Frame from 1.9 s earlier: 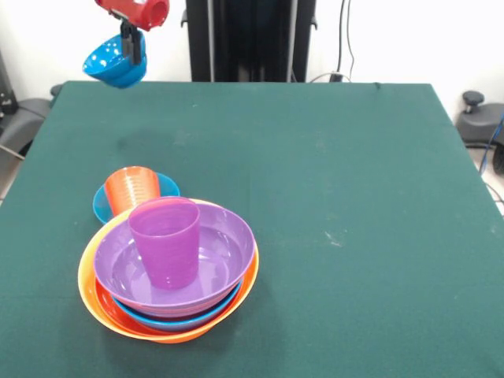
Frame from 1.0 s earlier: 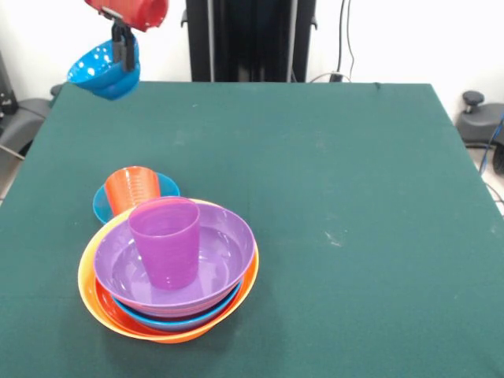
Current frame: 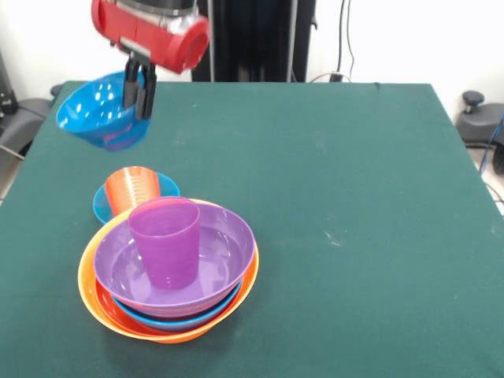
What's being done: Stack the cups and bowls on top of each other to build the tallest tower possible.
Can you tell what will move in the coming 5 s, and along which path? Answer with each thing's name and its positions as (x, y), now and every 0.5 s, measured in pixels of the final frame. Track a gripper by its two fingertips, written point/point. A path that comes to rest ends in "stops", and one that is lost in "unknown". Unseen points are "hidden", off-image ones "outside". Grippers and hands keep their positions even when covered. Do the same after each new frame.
small blue bowl: (105, 111) (111, 147) (100, 134) (101, 130) (95, 139) (110, 156) (126, 163) (122, 164) (102, 168) (104, 173) (124, 167)
translucent purple cup: (166, 242) (166, 242) (166, 242) (166, 242) (166, 242) (166, 241) (167, 238) (167, 225) (167, 217) stops
gripper: (142, 111)/(142, 111) (144, 161)/(144, 161) (132, 152)/(132, 152) (134, 146)/(134, 146) (127, 154)/(127, 154) (144, 177)/(144, 177) (178, 185)/(178, 185) (167, 180)/(167, 180) (142, 182)/(142, 182) (140, 188)/(140, 188) (161, 183)/(161, 183)

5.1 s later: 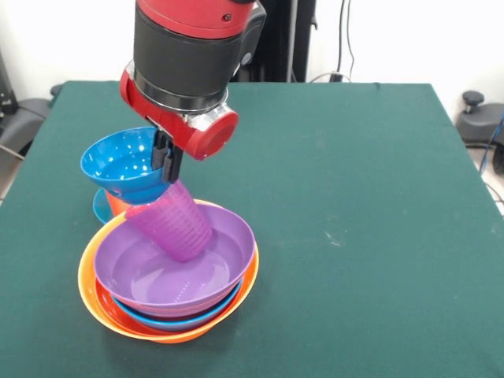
small blue bowl: (128, 165) (140, 165) (150, 167) (161, 171) (176, 180) (167, 180) (127, 183) (126, 190) (156, 196) (170, 188) (151, 172)
translucent purple cup: (169, 219) (173, 221) (176, 223) (180, 226) (183, 231) (179, 231) (163, 231) (163, 227) (167, 227) (175, 227) (170, 226)
gripper: (167, 180)/(167, 180) (178, 180)/(178, 180) (188, 180)/(188, 180) (197, 184)/(197, 184) (217, 194)/(217, 194) (212, 193)/(212, 193) (168, 195)/(168, 195) (161, 201)/(161, 201) (198, 211)/(198, 211) (209, 195)/(209, 195) (184, 179)/(184, 179)

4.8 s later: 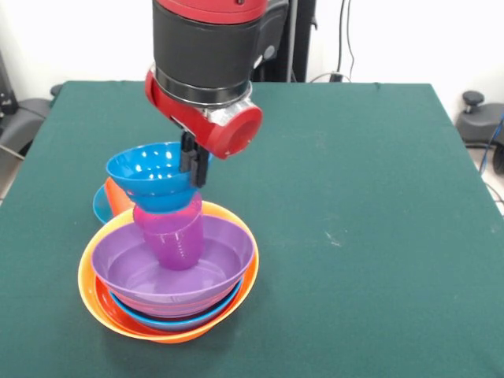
small blue bowl: (157, 176) (142, 165) (136, 165) (135, 175) (136, 180) (142, 181) (153, 182) (172, 182) (175, 180) (156, 174) (149, 171)
translucent purple cup: (171, 226) (169, 225) (172, 225) (165, 228) (158, 229) (162, 229) (169, 229) (177, 229) (178, 230) (169, 229) (165, 228)
gripper: (192, 183)/(192, 183) (170, 170)/(170, 170) (172, 174)/(172, 174) (169, 187)/(169, 187) (170, 188)/(170, 188) (174, 189)/(174, 189) (188, 190)/(188, 190) (210, 190)/(210, 190) (215, 187)/(215, 187) (189, 183)/(189, 183) (180, 181)/(180, 181)

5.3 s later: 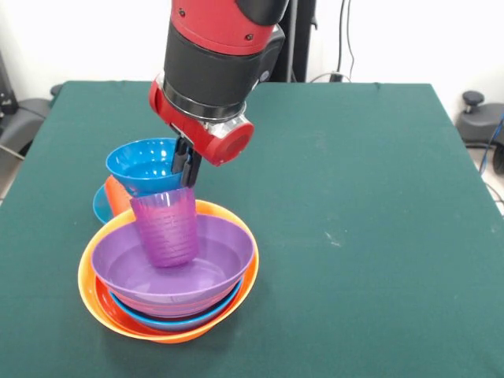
small blue bowl: (152, 172) (159, 182) (161, 186) (159, 188) (150, 193) (146, 196) (155, 193) (156, 193) (146, 192) (149, 192) (155, 176)
translucent purple cup: (166, 227) (171, 242) (172, 246) (171, 249) (167, 249) (166, 245) (172, 242) (173, 242) (165, 241) (167, 241) (164, 234)
gripper: (185, 184)/(185, 184) (190, 205)/(190, 205) (191, 210)/(191, 210) (189, 213)/(189, 213) (184, 215)/(184, 215) (184, 220)/(177, 214) (191, 229)/(165, 206) (191, 229)/(164, 206) (191, 230)/(165, 208) (192, 228)/(166, 206) (193, 208)/(167, 185)

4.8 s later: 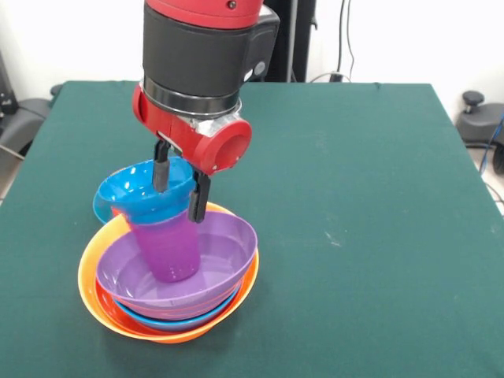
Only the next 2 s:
small blue bowl: (148, 191) (166, 166) (208, 186) (221, 185) (245, 186)
translucent purple cup: (165, 240) (163, 228) (159, 229) (163, 228) (155, 230)
gripper: (193, 219)/(167, 197) (192, 197)/(165, 174) (189, 174)/(161, 151) (189, 164)/(161, 141) (206, 153)/(177, 131)

